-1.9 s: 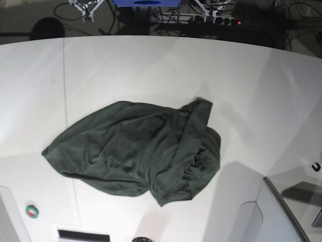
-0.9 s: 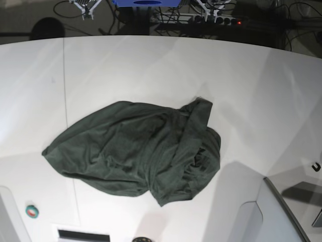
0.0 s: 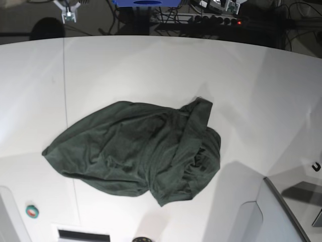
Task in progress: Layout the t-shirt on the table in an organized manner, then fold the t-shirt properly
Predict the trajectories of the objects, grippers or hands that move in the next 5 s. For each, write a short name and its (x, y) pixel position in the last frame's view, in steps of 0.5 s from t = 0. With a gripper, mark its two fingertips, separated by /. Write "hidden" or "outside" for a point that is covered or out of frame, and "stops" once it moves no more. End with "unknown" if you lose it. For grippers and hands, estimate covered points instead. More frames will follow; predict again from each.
dark green t-shirt: (143, 150) (143, 150) (143, 150) (143, 150) (143, 150) (141, 149) (133, 145) (121, 137) (121, 137) (121, 138) (119, 140)
robot's left gripper: (225, 5)/(225, 5) (245, 41)/(244, 41) (288, 47)/(288, 47) (289, 55)/(289, 55) (288, 54)/(288, 54) (287, 51)/(287, 51) stops
robot's right gripper: outside (157, 70)/(157, 70) (189, 95)/(170, 102) (205, 96)/(188, 105) (196, 130)/(190, 133) (142, 122)/(141, 122) (104, 111)/(104, 111) (137, 106)/(124, 110) (171, 88)/(154, 95) (169, 90)/(161, 93) (137, 119)/(136, 119)

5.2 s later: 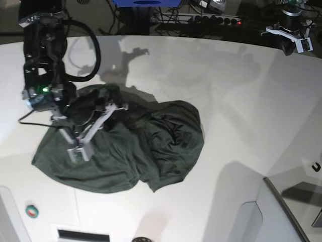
dark green t-shirt: (118, 141) (115, 140) (111, 137) (111, 137) (111, 137) (111, 137) (111, 137) (110, 137) (109, 137) (107, 136) (106, 136)
robot's left gripper: (287, 53)/(287, 53) (264, 85)/(264, 85) (232, 132)/(232, 132) (233, 126)/(233, 126) (246, 113)/(246, 113) (251, 114)/(243, 115) (252, 115)/(241, 117) (252, 116)/(241, 117) (252, 120)/(241, 121) (253, 122)/(241, 124) (264, 114)/(253, 115)
robot's right gripper: (112, 129)/(111, 129) (59, 128)/(58, 127) (58, 129)/(41, 125) (140, 153)/(125, 159) (149, 148)/(132, 157) (137, 157)/(121, 164) (137, 151)/(121, 158) (130, 160)/(129, 160) (138, 150)/(137, 150) (117, 115)/(115, 116) (131, 111)/(114, 119)

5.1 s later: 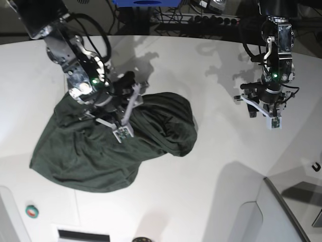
dark green t-shirt: (106, 136) (106, 136) (106, 136) (106, 136) (106, 136) (106, 136) (107, 136) (111, 137) (117, 141) (117, 139) (115, 136)
robot's left gripper: (263, 114)/(252, 115) (262, 113)/(250, 114) (246, 136)/(234, 136) (226, 165)/(197, 155) (199, 167)/(178, 140) (181, 167)/(163, 140) (169, 166)/(151, 144) (163, 153)/(162, 151) (182, 191)/(181, 189) (220, 134)/(219, 133) (227, 120)/(227, 118)
robot's right gripper: (140, 109)/(122, 117) (132, 115)/(120, 120) (128, 136)/(127, 137) (123, 136)/(122, 136) (122, 136)/(121, 137) (122, 136)/(121, 137) (122, 136)/(121, 137) (122, 142)/(121, 142) (125, 168)/(125, 168) (116, 129)/(116, 129) (105, 116)/(105, 117)

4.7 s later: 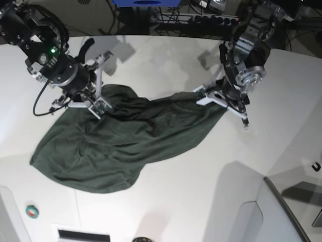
dark green t-shirt: (115, 137) (115, 136) (119, 135) (123, 135) (125, 134) stops
robot's left gripper: (226, 106)/(226, 105) (224, 154)/(223, 153) (230, 116)/(229, 114) (230, 85)/(230, 83) (230, 85)/(229, 83) (230, 85)/(230, 84) (230, 85)/(230, 84) (226, 107)/(225, 106) (229, 94)/(229, 92) (235, 88)/(234, 87) (235, 88)/(234, 86)
robot's right gripper: (106, 95)/(106, 96) (101, 152)/(101, 152) (131, 119)/(117, 130) (151, 94)/(135, 113) (138, 103)/(127, 118) (131, 109)/(124, 117) (129, 111)/(128, 112) (137, 147)/(136, 148) (129, 96)/(128, 96) (126, 86)/(114, 96) (148, 79)/(132, 98)

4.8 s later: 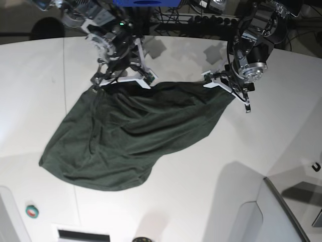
dark green t-shirt: (125, 132) (125, 133) (125, 134) (124, 135) (133, 144) (148, 194) (176, 233) (175, 180) (172, 145) (169, 138) (166, 136)
robot's left gripper: (235, 88)/(234, 86) (235, 87)/(234, 85) (235, 86)/(234, 84) (244, 112)/(244, 110) (239, 165)/(239, 163) outside outside (254, 116)/(255, 114) (225, 82)/(225, 81) (211, 100)/(218, 80) (207, 108)/(214, 87)
robot's right gripper: (141, 70)/(124, 89) (143, 89)/(131, 104) (130, 101)/(125, 108) (124, 118)/(123, 119) (124, 167)/(124, 168) outside outside (88, 112)/(88, 112) (68, 103)/(66, 106) (53, 118)/(39, 131) (22, 121)/(8, 132)

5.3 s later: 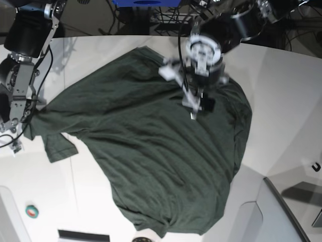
dark green t-shirt: (159, 135) (158, 135) (157, 135) (148, 136) (133, 125) (132, 125) (142, 131) (146, 127) (150, 124) (152, 121) (152, 121)
robot's left gripper: (201, 114)/(207, 97) (193, 144)/(193, 144) (206, 149)/(206, 149) (188, 104)/(188, 104) (187, 151)/(187, 151) (198, 157)/(198, 157) (229, 133)/(229, 133) (234, 131)/(234, 131) (281, 142)/(281, 142) (304, 111)/(303, 111) (303, 106)/(303, 106)
robot's right gripper: (10, 126)/outside (61, 117)/(60, 118) (84, 106)/(83, 106) (38, 139)/(37, 139) (32, 142)/(32, 142) (91, 101)/(90, 101) (70, 129)/(70, 130) (78, 165)/(77, 165) (60, 129)/(33, 139) (92, 100)/(69, 106) (92, 94)/(74, 91)

